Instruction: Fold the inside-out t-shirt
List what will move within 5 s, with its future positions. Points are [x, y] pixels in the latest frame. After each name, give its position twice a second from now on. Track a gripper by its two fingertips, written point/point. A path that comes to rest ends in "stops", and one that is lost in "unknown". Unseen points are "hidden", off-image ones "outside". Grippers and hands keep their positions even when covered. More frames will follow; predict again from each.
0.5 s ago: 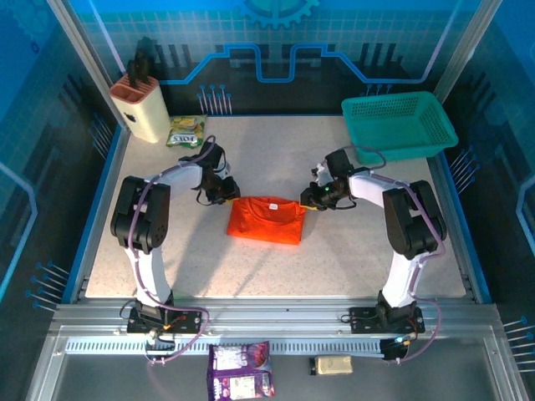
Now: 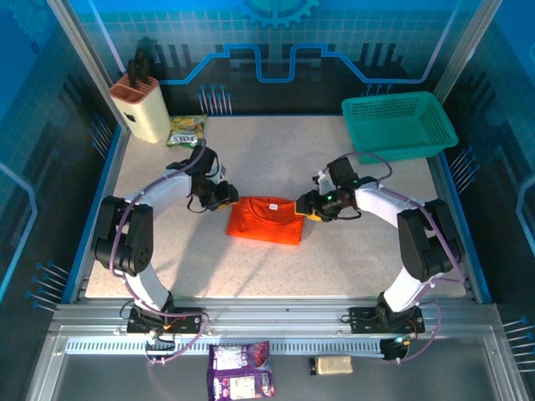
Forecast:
folded orange t-shirt: [266, 220] [253, 214] [241, 207] [228, 201] [188, 184] [164, 172] [156, 167] stops
robot's left gripper: [228, 205]/[236, 202] [230, 220]/[238, 217] [235, 219]/[235, 219] [198, 203]/[198, 203] [155, 188]/[155, 187] [132, 170]/[132, 170] [119, 170]/[129, 167] [136, 179]/[156, 166] [137, 201]/[153, 183] [130, 187]/[145, 169] [132, 197]/[149, 176]
robot's right gripper: [296, 212]/[307, 216] [291, 220]/[302, 224] [292, 221]/[303, 225] [293, 224]/[305, 227] [294, 225]/[305, 228] [288, 225]/[300, 227] [288, 226]/[300, 229] [296, 216]/[309, 219] [298, 226]/[311, 229] [297, 223]/[309, 226] [305, 211]/[328, 215]

